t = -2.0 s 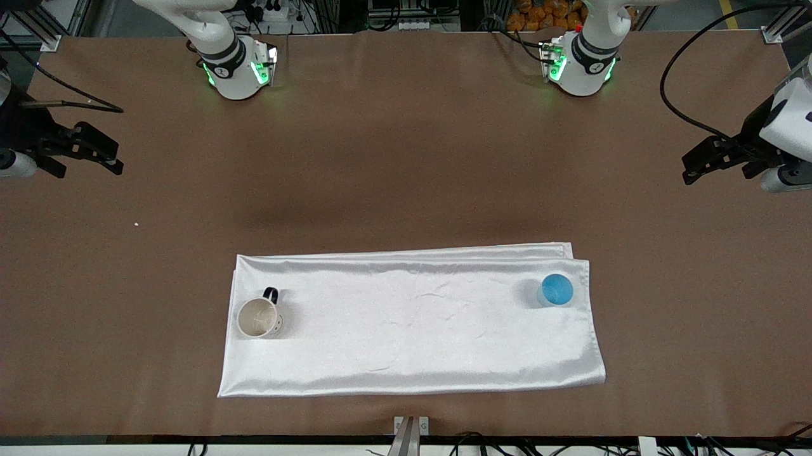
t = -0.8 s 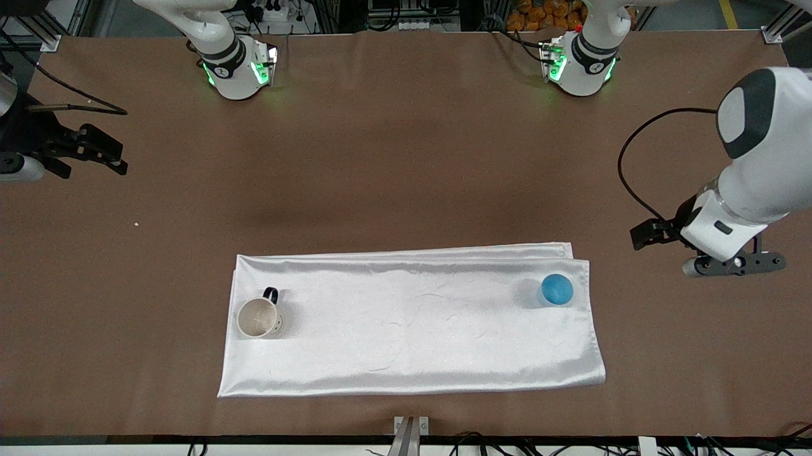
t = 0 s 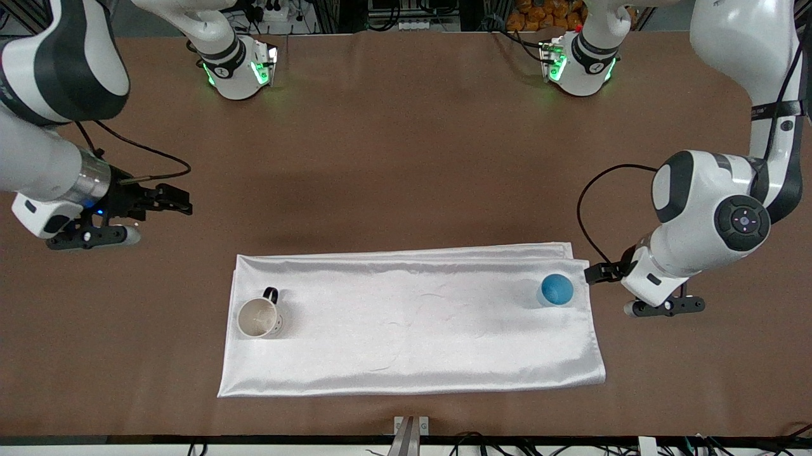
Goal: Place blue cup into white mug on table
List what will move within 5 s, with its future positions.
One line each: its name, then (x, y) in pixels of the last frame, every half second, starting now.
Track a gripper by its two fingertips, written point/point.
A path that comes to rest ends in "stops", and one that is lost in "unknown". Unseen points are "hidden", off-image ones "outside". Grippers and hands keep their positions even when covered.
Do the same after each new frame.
white mug with black handle: (260, 315) (260, 315) (260, 315) (260, 315) (260, 315) (260, 316) (259, 319) (258, 323) (259, 327) (263, 321) (280, 273)
robot's left gripper: (591, 281)/(630, 278) (558, 295)/(594, 292) (555, 290)/(591, 287) (554, 287)/(588, 284) (553, 289)/(583, 286) (564, 288)/(569, 288) (566, 290)/(568, 290) (572, 295)/(574, 295) (579, 297)/(580, 297) (576, 293)/(577, 293) (566, 286)/(568, 286)
robot's right gripper: (147, 215)/(189, 209) (193, 238)/(233, 232) (227, 264)/(263, 258) (243, 281)/(277, 276) (252, 288)/(285, 284) (254, 297)/(287, 293) (248, 303)/(282, 299) (252, 307)/(273, 305) (264, 308)/(267, 308) (267, 301)/(270, 301) (283, 254)/(286, 254)

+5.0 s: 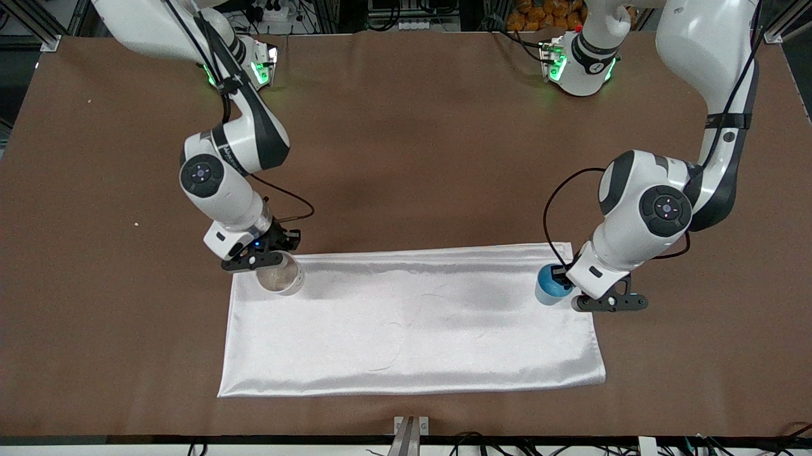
white mug with black handle: (280, 272) (297, 233) (334, 210) (354, 204) (374, 198) (384, 198) stops
blue cup: (553, 284) (551, 281) (551, 281) (551, 281) (551, 281) (551, 281) (552, 282) (532, 266) (474, 236) (416, 202) (384, 184)
robot's left gripper: (566, 286)/(567, 286) (563, 283)/(564, 283) (563, 283)/(564, 283) (562, 283)/(564, 283) (563, 283)/(564, 283) (564, 283)/(565, 283) (564, 284)/(566, 284) (545, 269)/(547, 269) (489, 238)/(490, 238) (429, 199)/(431, 199) (393, 179)/(394, 179)
robot's right gripper: (284, 253)/(287, 253) (300, 215)/(303, 215) (338, 193)/(341, 193) (369, 175)/(372, 175) (382, 178)/(385, 178) (388, 182)/(391, 182) (384, 185)/(405, 186) (373, 174)/(406, 176) (317, 202)/(354, 204) (229, 248)/(266, 247) (198, 259)/(234, 255)

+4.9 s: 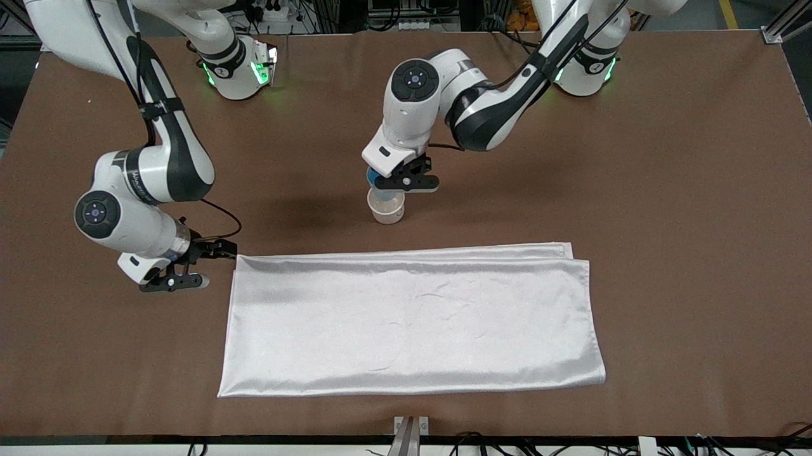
blue cup: (383, 182) (386, 190) (389, 197) stops
robot's left gripper: (397, 180)/(398, 180) (393, 186)/(394, 186) (390, 195)/(402, 194) (418, 204)/(461, 201) (528, 197)/(580, 192) (618, 199)/(670, 188) (650, 205)/(702, 192) (682, 206)/(736, 196) (697, 197)/(752, 189) stops
robot's right gripper: (196, 260)/(232, 256) (210, 254)/(237, 250) (207, 240)/(216, 238) (174, 230)/(185, 229) (150, 227)/(161, 225) (131, 214)/(147, 211) (85, 217)/(135, 209) (50, 191)/(103, 184) (40, 168)/(96, 160) (30, 165)/(87, 158) (30, 164)/(87, 157)

